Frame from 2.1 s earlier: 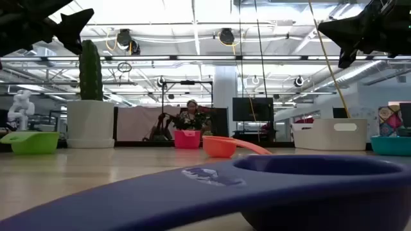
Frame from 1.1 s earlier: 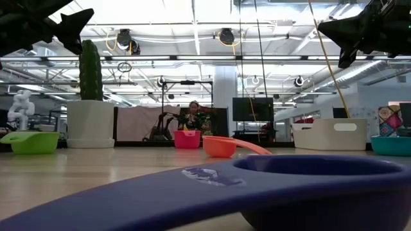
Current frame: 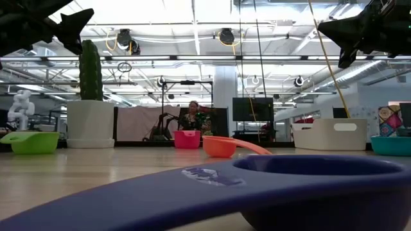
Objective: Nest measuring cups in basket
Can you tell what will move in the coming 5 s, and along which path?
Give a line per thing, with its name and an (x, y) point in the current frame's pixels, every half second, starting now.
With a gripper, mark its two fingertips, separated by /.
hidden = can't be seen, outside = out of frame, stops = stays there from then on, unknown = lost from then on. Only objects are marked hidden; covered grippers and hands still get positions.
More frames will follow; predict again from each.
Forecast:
robot's left gripper: (93, 9)/outside outside (92, 7)/outside (102, 41)/(88, 24) (102, 25)/(95, 11) (129, 19)/(127, 11) (147, 41)/(149, 42) (156, 69)/(154, 75) (176, 89)/(172, 96) (183, 107)/(178, 115) (181, 120)/(176, 128)
robot's right gripper: (319, 31)/(319, 31) (319, 30)/(319, 30) (328, 5)/(328, 5) (328, 5)/(328, 5) outside outside (277, 11)/(278, 13) (268, 16)/(269, 16) (270, 25)/(271, 26) (274, 28)/(274, 29) (274, 27)/(274, 29)

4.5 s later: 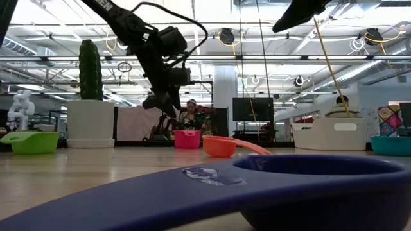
pink measuring cup: (187, 139) (187, 139) (187, 139) (184, 138) (181, 137) (188, 130) (199, 120) (205, 114) (194, 121) (188, 139) (200, 136)
orange measuring cup: (226, 146) (226, 146) (226, 146) (226, 146) (226, 146) (226, 146) (226, 146) (226, 146) (226, 146) (235, 146) (245, 146)
robot's left gripper: (183, 107)/(178, 115) (181, 120)/(176, 128) (184, 122)/(180, 129) (183, 135)/(178, 142) (182, 138)/(179, 142) (184, 142)/(183, 143) (196, 127)/(196, 127) (206, 117)/(206, 118) (197, 126)/(197, 127) (191, 145)/(191, 145) (205, 141)/(205, 141)
robot's right gripper: (274, 28)/(274, 29) (274, 27)/(274, 29) (274, 26)/(274, 29) (274, 26)/(274, 29) (275, 27)/(274, 29) (277, 29)/(276, 32) (284, 41)/(283, 43) (295, 26)/(295, 30) (299, 16)/(297, 23) (299, 8)/(296, 15) (298, 7)/(295, 14)

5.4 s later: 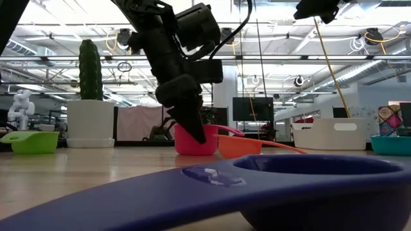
robot's left gripper: (206, 140)/(205, 142) (206, 134)/(205, 137) (171, 113)/(160, 116) (142, 77)/(135, 77) (80, 41)/(79, 32) outside outside outside outside outside outside
robot's right gripper: (298, 7)/(296, 14) (298, 7)/(296, 14) (299, 8)/(296, 15) (312, 26)/(308, 32) (328, 14)/(319, 22) (355, 22)/(342, 29) (355, 22)/(342, 30) (353, 19)/(340, 27) stops

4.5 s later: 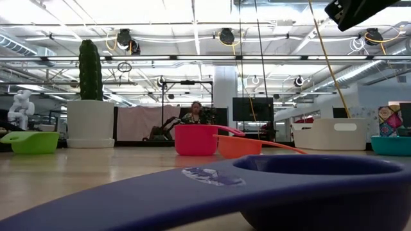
light blue measuring cup: hidden hidden hidden hidden hidden hidden hidden (195, 89) (202, 97) (202, 104) (199, 122)
robot's left gripper: outside outside outside outside outside (125, 93)/(125, 94) (180, 93)/(180, 93) (190, 89)/(190, 89) (197, 99)/(197, 100) stops
robot's right gripper: (354, 19)/(341, 28) (352, 18)/(340, 27) (350, 14)/(338, 23) (350, 14)/(338, 23) (360, 24)/(348, 33) (379, 14)/(366, 24) (389, 8)/(374, 19) (385, 9)/(371, 20) (392, 13)/(378, 25) (394, 17)/(380, 28) (398, 15)/(384, 27)

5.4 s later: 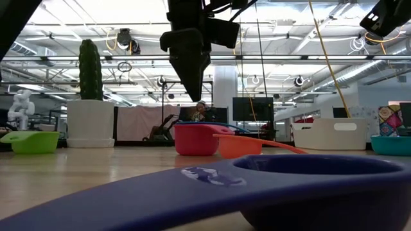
pink measuring cup: (197, 139) (197, 139) (197, 139) (197, 139) (195, 139) (192, 139) (189, 139) stops
light blue measuring cup: (200, 132) (200, 132) (200, 132) (200, 132) (198, 132) (195, 132) (191, 132) (190, 132) (190, 132) stops
robot's left gripper: (199, 100)/(197, 101) (191, 95)/(185, 95) (187, 123)/(185, 123) (206, 123)/(205, 123) (226, 114)/(225, 115) (243, 114)/(243, 115) (232, 129)/(231, 129) (230, 112)/(229, 112) (234, 123)/(233, 123) (211, 114)/(210, 114) (241, 86)/(241, 86)
robot's right gripper: (400, 18)/(386, 29) (401, 39)/(390, 47) (405, 57)/(393, 64) (386, 49)/(374, 56) (382, 52)/(370, 59) (382, 52)/(370, 58) (382, 51)/(369, 58) (383, 52)/(371, 59) (380, 50)/(368, 57) (381, 51)/(369, 57) (402, 65)/(388, 70)

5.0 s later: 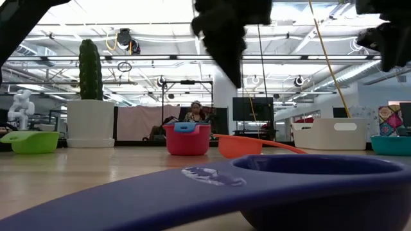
yellow measuring cup: hidden hidden hidden hidden hidden (397, 24) (365, 3) (323, 70) (236, 80) (209, 83) (192, 88)
robot's left gripper: (241, 86)/(241, 86) (261, 22)/(261, 21) outside outside outside outside outside outside outside outside outside
robot's right gripper: (402, 65)/(388, 70) outside outside outside outside outside outside (290, 78)/(290, 78) (217, 83)/(217, 83) (192, 88)/(192, 88) (181, 90)/(181, 90)

